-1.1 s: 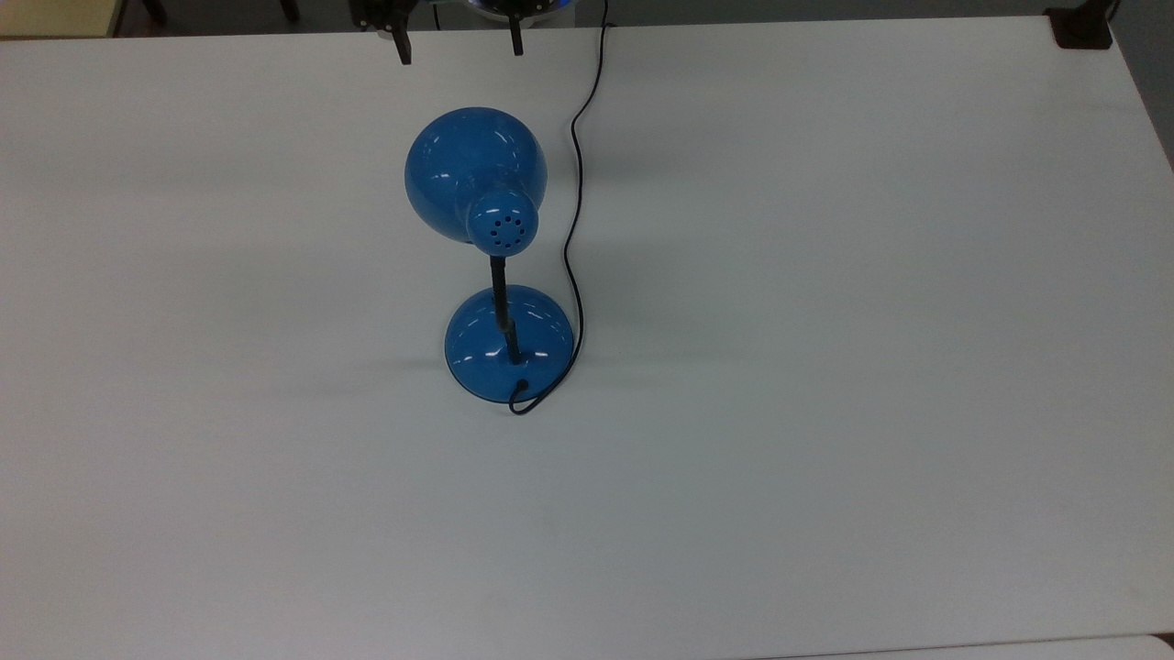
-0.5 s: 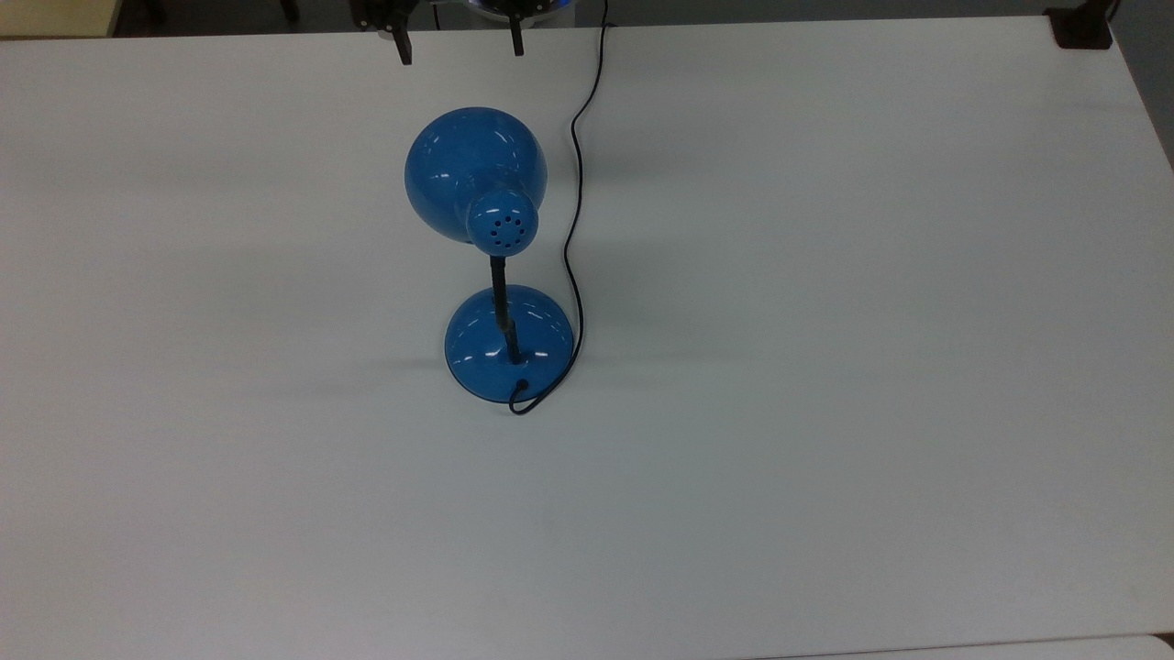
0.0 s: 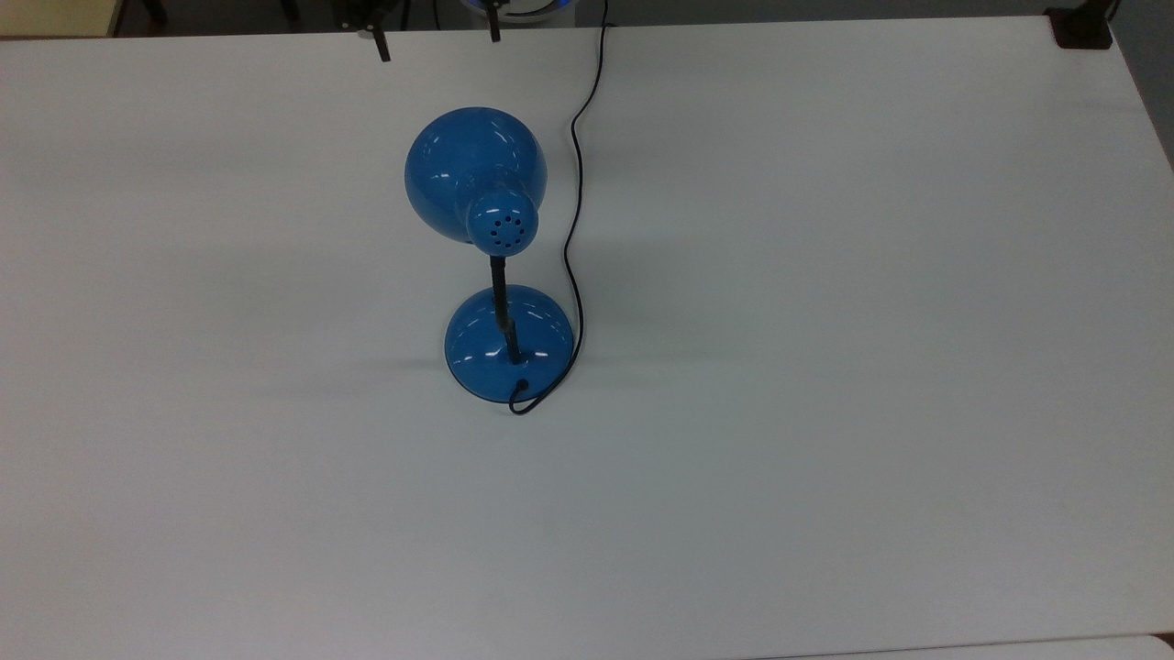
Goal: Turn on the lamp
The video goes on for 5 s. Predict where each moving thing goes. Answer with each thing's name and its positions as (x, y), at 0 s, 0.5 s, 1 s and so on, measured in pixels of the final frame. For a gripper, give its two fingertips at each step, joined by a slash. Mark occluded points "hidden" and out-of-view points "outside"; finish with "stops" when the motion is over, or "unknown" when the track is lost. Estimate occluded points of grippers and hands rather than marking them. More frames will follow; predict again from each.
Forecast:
gripper: (389, 50)/(486, 33) (368, 119)/(442, 101) (429, 210)/(430, 210) (474, 267)/(475, 267) (496, 294)/(497, 294) (505, 306)/(505, 306) stops

